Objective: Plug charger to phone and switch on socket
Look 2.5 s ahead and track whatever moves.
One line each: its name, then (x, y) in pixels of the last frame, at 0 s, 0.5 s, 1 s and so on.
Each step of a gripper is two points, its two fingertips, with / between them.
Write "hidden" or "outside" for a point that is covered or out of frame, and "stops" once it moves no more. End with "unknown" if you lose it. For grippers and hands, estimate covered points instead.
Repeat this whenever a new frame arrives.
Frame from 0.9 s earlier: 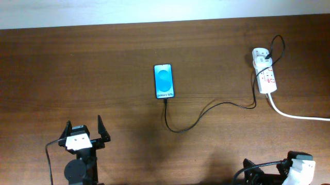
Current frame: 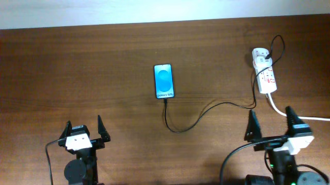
robot's right gripper: (251, 110)/(285, 107) (234, 108)/(262, 105) (236, 110)/(263, 110) stops

